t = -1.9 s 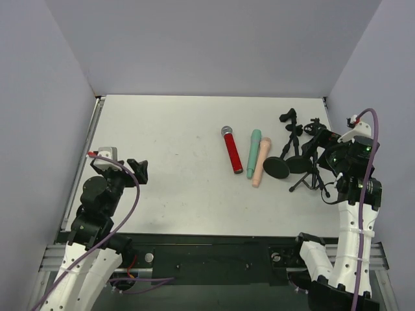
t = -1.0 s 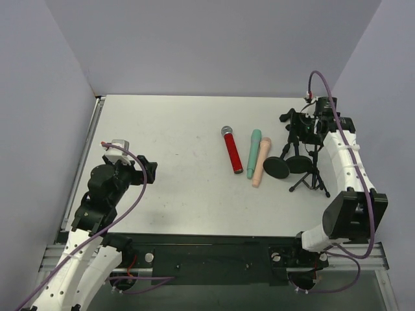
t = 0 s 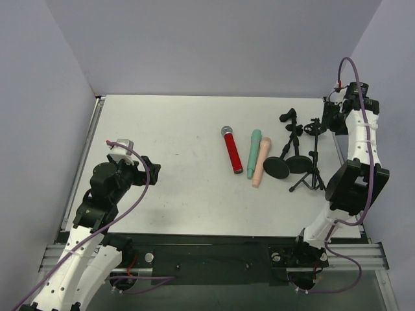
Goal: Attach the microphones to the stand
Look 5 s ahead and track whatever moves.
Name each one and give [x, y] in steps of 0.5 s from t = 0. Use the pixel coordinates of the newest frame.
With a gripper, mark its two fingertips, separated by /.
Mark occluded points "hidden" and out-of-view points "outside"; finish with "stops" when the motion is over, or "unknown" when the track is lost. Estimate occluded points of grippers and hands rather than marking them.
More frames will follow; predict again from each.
black tripod microphone stand with ring mount: [313, 157] [314, 156] [320, 152] [303, 140] [246, 146] [236, 147] [230, 149] [228, 150] [192, 136] [176, 133] [172, 137]
robot's left gripper: [138, 162]/[159, 165] [139, 163]/[160, 165] [139, 163]/[160, 165] [151, 160]/[169, 166] [208, 157]/[219, 171] [221, 145]/[232, 156] [233, 142]/[240, 147] [235, 145]/[235, 145] [195, 133]/[195, 133] [186, 128]/[186, 128] [178, 136]/[185, 139]
robot's right gripper: [322, 132]/[335, 134] [314, 143]/[320, 144] [322, 136]/[324, 136] [320, 104]/[323, 103] [243, 134]/[244, 132] [231, 135]/[232, 133] [229, 137]/[230, 135] [227, 141]/[231, 133] [247, 150]/[258, 134] [248, 166]/[258, 150] [249, 167]/[259, 151]

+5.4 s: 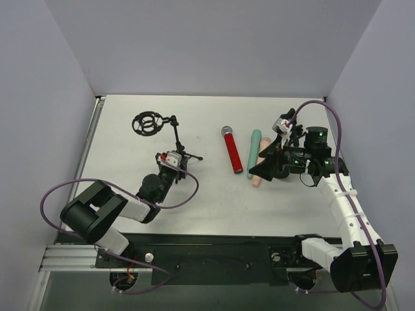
red microphone with silver head: [232, 150] [232, 150] [232, 150] [232, 150] [231, 150] [237, 129] [231, 119] [224, 122] [222, 138] stops
robot's left gripper: [174, 151]/[188, 156] [161, 147]/[182, 150] [150, 166]/[171, 171] [146, 168]/[167, 173] [147, 167]/[167, 173] [171, 149]/[182, 150] [208, 129]/[222, 123] [217, 123]/[232, 118] [215, 120]/[228, 118] [219, 125]/[230, 125] [221, 124]/[228, 124]
robot's right gripper: [249, 170]/[259, 154] [247, 171]/[260, 157] [234, 156]/[254, 150] [231, 162]/[245, 157] [233, 166]/[240, 164] [239, 149]/[246, 149] [230, 143]/[233, 142] [225, 148]/[226, 146] [229, 167]/[230, 162] [228, 165]/[229, 160] [227, 165]/[230, 157]

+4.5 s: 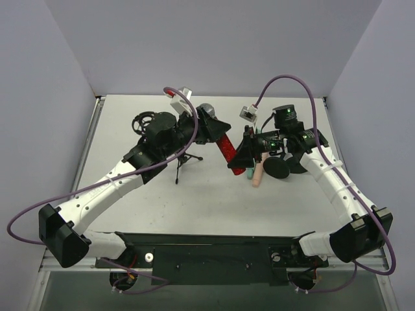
red microphone with silver head: [222, 139] [220, 138] [169, 106] [132, 83] [134, 88] [135, 92] [134, 94] [135, 94] [136, 96] [137, 97] [138, 104]
robot's left gripper: [219, 126]/[230, 125] [220, 124]/[227, 124] [153, 94]/[164, 96] [125, 74]/[139, 74] [126, 78]/[139, 78] [128, 80]/[141, 81] [127, 82]/[139, 84] [131, 82]/[143, 85] [133, 83]/[145, 86] [136, 85]/[148, 88] [136, 93]/[147, 95]
robot's right gripper: [228, 164]/[229, 160] [228, 166]/[230, 157] [246, 152]/[259, 143] [251, 172]/[266, 161] [251, 168]/[266, 157] [251, 168]/[266, 157] [251, 169]/[266, 156] [251, 169]/[266, 157] [251, 171]/[266, 159] [251, 173]/[265, 161] [251, 174]/[265, 162]

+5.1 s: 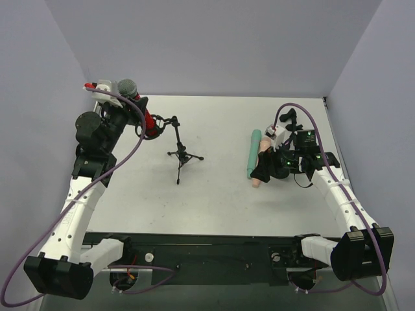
red microphone with silver head: [139, 107] [148, 120] [145, 124] [141, 128] [142, 128] [144, 126] [147, 125] [148, 124] [149, 119] [150, 122] [148, 119]
robot's left gripper: [136, 96]/[147, 98] [144, 110]/[154, 111] [141, 116]/[158, 117] [135, 121]/[155, 120] [125, 117]/[146, 114] [113, 121]/[135, 120] [146, 139]/[161, 142] [176, 153]/[195, 157] [169, 138]/[187, 139] [176, 137]/[184, 137] [175, 134]/[175, 134]

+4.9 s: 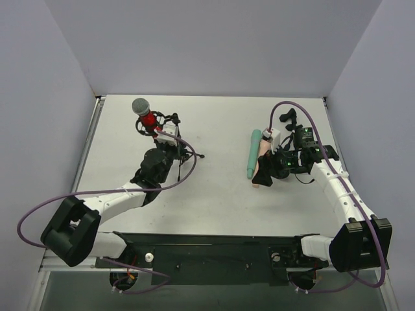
black tripod microphone stand with ring mount: [172, 138] [156, 129] [136, 112] [135, 109] stops
red microphone with silver head: [150, 121] [132, 112] [113, 95] [111, 89] stops
robot's left gripper: [178, 135]/[178, 135] [165, 130]/[165, 130] [143, 109]/[143, 109] [141, 105]/[143, 105] [134, 101]/[146, 104] [122, 112]/[141, 114] [135, 134]/[158, 140] [146, 146]/[166, 154] stops
robot's right gripper: [253, 181]/[264, 167] [253, 182]/[264, 168] [253, 182]/[264, 169] [253, 184]/[263, 170] [254, 185]/[263, 171] [256, 184]/[266, 170] [268, 168]/[289, 160] [288, 140]/[313, 141] [291, 142]/[309, 142] [293, 148]/[301, 148] [298, 151]/[302, 151]

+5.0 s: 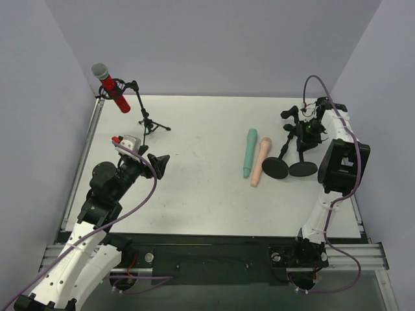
black round-base microphone stand with clip: [299, 144] [301, 127] [283, 134] [261, 145] [260, 147] [229, 162] [222, 168] [221, 173] [222, 177] stops
robot's left gripper: [148, 146]/[168, 155] [158, 148]/[176, 158] [216, 142]/[227, 148] [252, 135]/[262, 140] [261, 133]/[264, 134] [237, 149]/[237, 149] [231, 164]/[231, 165] [234, 163]/[234, 166] [214, 160]/[219, 172] [180, 155]/[194, 165] [181, 177]/[193, 190]
robot's right gripper: [299, 151]/[302, 151] [301, 139]/[305, 139] [268, 152]/[271, 150] [258, 159]/[260, 157] [259, 160]/[261, 158] [254, 178]/[265, 161] [256, 183]/[265, 166] [258, 184]/[267, 167] [258, 186]/[267, 169] [256, 166]/[272, 158] [248, 152]/[264, 145]

